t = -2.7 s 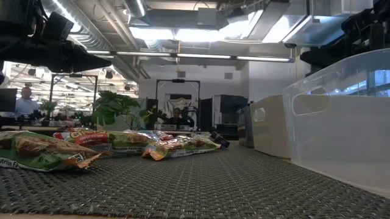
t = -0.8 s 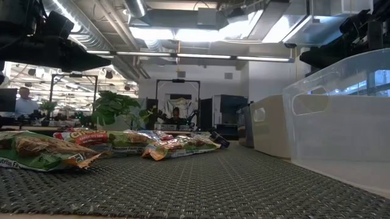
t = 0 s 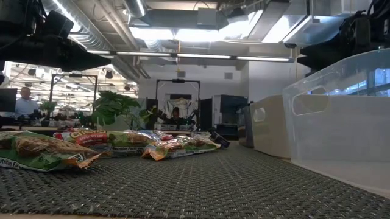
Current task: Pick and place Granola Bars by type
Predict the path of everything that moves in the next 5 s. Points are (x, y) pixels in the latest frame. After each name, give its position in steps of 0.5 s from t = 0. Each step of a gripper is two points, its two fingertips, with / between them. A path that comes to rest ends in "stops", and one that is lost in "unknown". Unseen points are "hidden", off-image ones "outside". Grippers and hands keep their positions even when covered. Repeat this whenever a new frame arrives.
dark blue granola bar: (214, 139) (214, 139) (214, 139) (214, 139) (214, 139) (214, 139) (215, 139) (215, 139) (214, 140) (214, 140) (199, 131)
red and green Chewy granola bar: (111, 142) (111, 142) (111, 142) (111, 142) (111, 142) (111, 142) (111, 142) (112, 142) (115, 142) (118, 142) (122, 142)
robot's right gripper: (299, 52)/(296, 61) (305, 23)/(300, 38) (260, 5)/(261, 21) (224, 39)/(231, 53) (198, 91)/(209, 98) (195, 120)/(208, 122) (199, 146)/(212, 144) (199, 147)/(210, 144) (199, 147)/(210, 144) (201, 147)/(207, 145) (196, 135)/(198, 135)

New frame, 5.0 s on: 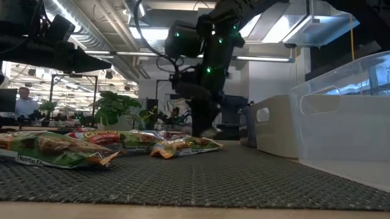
dark blue granola bar: (199, 131) (219, 94) (260, 80) hidden hidden hidden hidden hidden hidden hidden hidden
green and orange granola bar: (186, 147) (186, 147) (186, 147) (186, 147) (186, 147) (186, 147) (186, 147) (186, 147) (188, 143) (192, 138) (209, 127)
robot's right gripper: (196, 135)/(198, 135) (219, 98)/(219, 98) (260, 88)/(260, 86) (283, 118)/(281, 115) (283, 126)/(280, 119) (236, 89)/(233, 86) (195, 51)/(185, 55) (193, 114)/(179, 113) (192, 144)/(178, 140) (192, 154)/(184, 151) (189, 118)/(183, 119)

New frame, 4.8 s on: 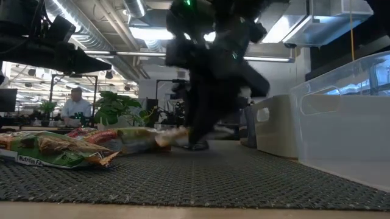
green and orange granola bar: (194, 135) (231, 116) (268, 97) (290, 101) hidden hidden hidden hidden hidden hidden hidden
robot's left gripper: (111, 69)/(111, 69) (111, 69)/(111, 69) (111, 69)/(111, 69) (111, 69)/(111, 69) (111, 69)/(111, 69) (111, 69)/(111, 69) (111, 69)/(111, 69) (111, 69)/(111, 69) (111, 69)/(111, 69) (111, 69)/(111, 69) (112, 60)/(112, 59)
robot's right gripper: (192, 139)/(185, 137) (200, 89)/(195, 91) (275, 78)/(269, 80) (305, 109)/(300, 110) (316, 133)/(311, 133) (319, 133)/(311, 133) (278, 59)/(272, 64) (216, 12)/(214, 19) (209, 28)/(212, 37) (255, 23)/(253, 36) (268, 16)/(259, 32)

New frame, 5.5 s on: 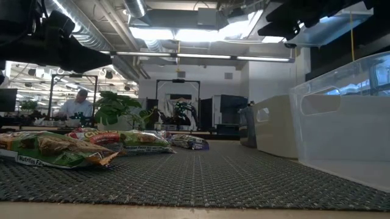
red and green Chewy granola bar: (122, 142) (122, 142) (122, 142) (122, 142) (121, 142) (120, 142) (126, 134) (196, 69) (317, 57) (375, 107) (376, 136)
robot's left gripper: (112, 63)/(110, 59) (112, 62)/(111, 55) (112, 62)/(111, 55) (112, 62)/(111, 56) (112, 64)/(110, 57) (112, 64)/(110, 57) (112, 64)/(110, 58) (112, 68)/(110, 61) stops
robot's right gripper: (266, 20)/(258, 33) (258, 30)/(252, 43) (232, 29)/(223, 42) (169, 56)/(156, 61) (144, 130)/(133, 126) (145, 156)/(135, 148) (145, 145)/(141, 141) (214, 72)/(208, 76) (339, 58)/(331, 60) outside outside

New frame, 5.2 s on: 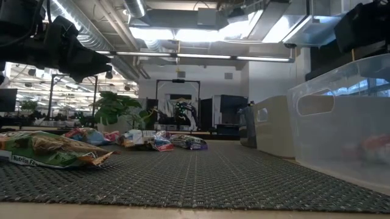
purple granola bar: (188, 142) (188, 142) (188, 142) (188, 142) (188, 142) (188, 142) (188, 141) (189, 132) (189, 123) (234, 106) (278, 91)
robot's left gripper: (112, 69)/(110, 62) (112, 62)/(109, 54) (112, 62)/(109, 54) (113, 62)/(109, 54) (111, 72)/(107, 63) stops
robot's right gripper: outside outside (301, 33)/(288, 37) (223, 39)/(223, 48) (173, 70)/(180, 77) (171, 119)/(183, 120) (177, 142)/(188, 140) (183, 143)/(188, 141) (183, 131)/(185, 130) (237, 74)/(238, 74) (289, 106)/(289, 105)

